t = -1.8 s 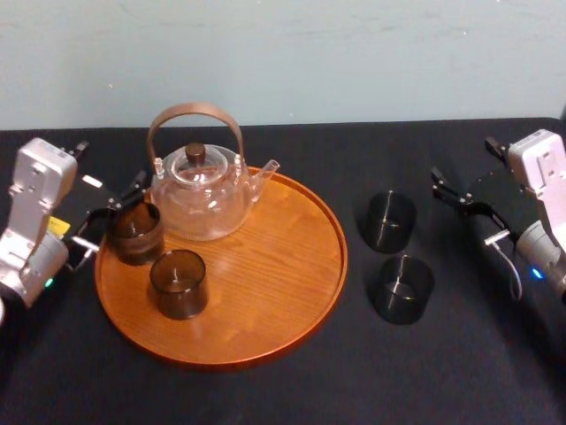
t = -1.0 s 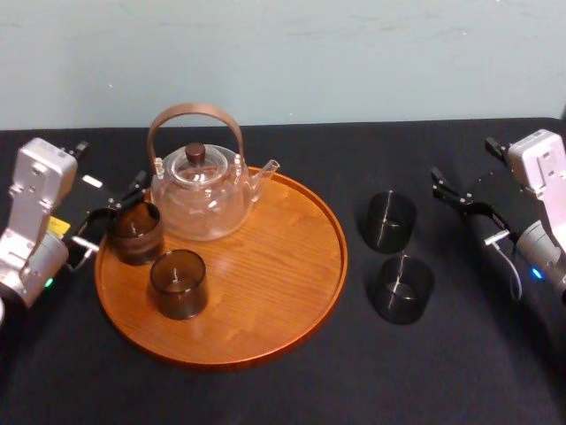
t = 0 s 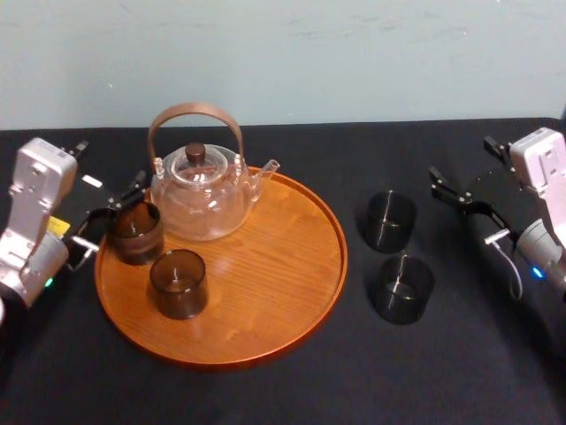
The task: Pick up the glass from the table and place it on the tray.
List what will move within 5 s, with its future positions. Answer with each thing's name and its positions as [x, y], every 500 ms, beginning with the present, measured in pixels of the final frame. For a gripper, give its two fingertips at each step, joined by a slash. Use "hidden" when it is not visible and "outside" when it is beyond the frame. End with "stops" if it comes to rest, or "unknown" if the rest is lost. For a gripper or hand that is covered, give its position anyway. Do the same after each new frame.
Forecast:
robot's right gripper: [436, 167]/[486, 141] [432, 170]/[481, 145] [432, 195]/[479, 168] [430, 238]/[471, 203] [430, 276]/[463, 235] [426, 300]/[454, 256] [424, 306]/[452, 262] [417, 301]/[446, 262] [409, 302]/[438, 265] [397, 298]/[425, 261] [389, 291]/[418, 254]

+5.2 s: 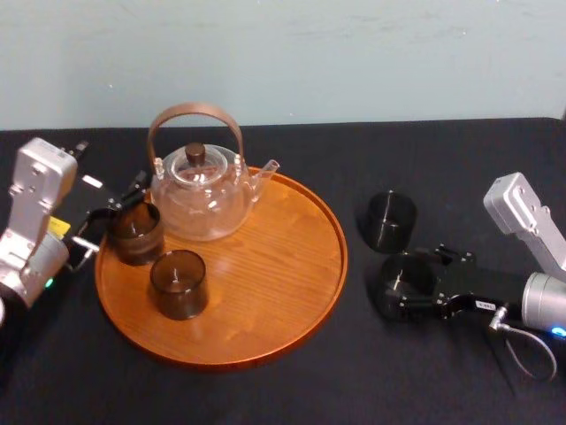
smoky glass cup: [405, 287] [406, 285] [407, 281] [398, 266] [361, 244] [310, 247] [281, 265] [276, 278] [276, 285] stops
robot's right gripper: [389, 291]/[418, 254] [391, 289]/[417, 255] [391, 289]/[417, 256] [390, 272]/[415, 238] [350, 249]/[373, 211] [293, 252]/[312, 210] [266, 276]/[285, 233] [263, 287]/[281, 245] [263, 295]/[281, 254] [264, 297]/[283, 256] [264, 300]/[285, 254]

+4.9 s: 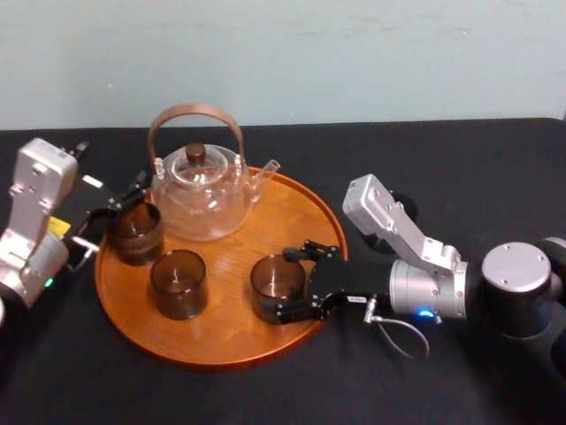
robot's right gripper: [264, 300]/[285, 254] [264, 300]/[284, 254] [282, 301]/[303, 255] [324, 304]/[345, 257] [378, 270]/[406, 231] [414, 239]/[451, 211] [411, 240]/[448, 216] [389, 235]/[424, 210] [378, 228]/[413, 203] [370, 225]/[405, 201] [372, 224]/[405, 201]

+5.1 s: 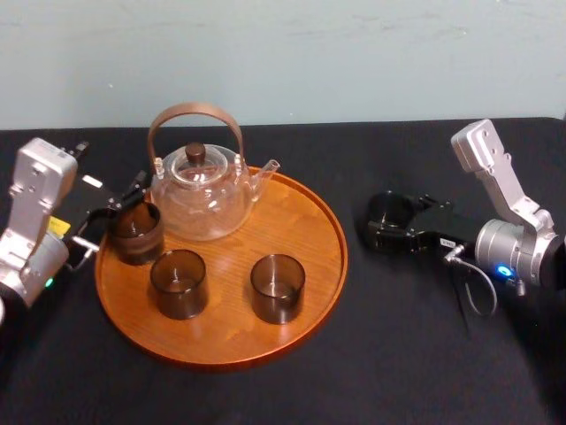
smoky glass cup: [390, 222] [390, 219] [376, 208] [341, 192] [309, 199] [300, 214] [300, 220] [299, 223] stops
robot's right gripper: [373, 223]/[404, 201] [373, 223]/[405, 201] [366, 205]/[396, 181] [327, 192]/[354, 163] [290, 206]/[314, 175] [284, 221]/[309, 190] [285, 232]/[309, 201] [285, 235]/[311, 201] [284, 234]/[311, 201] [300, 237]/[327, 203] [342, 245]/[370, 211]

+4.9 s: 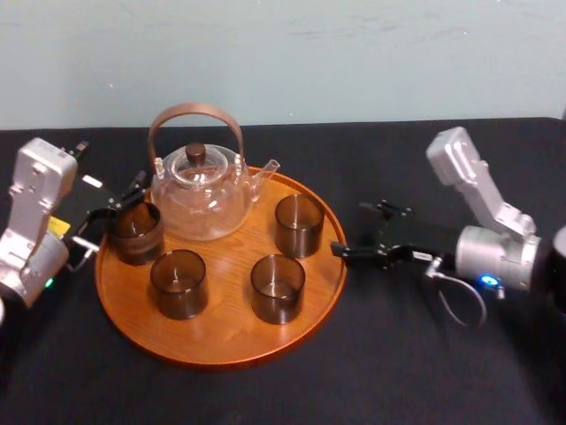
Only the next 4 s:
robot's right gripper: [333, 243]/[361, 209] [374, 231]/[405, 199] [400, 184]/[441, 159] [401, 192]/[444, 170] stops

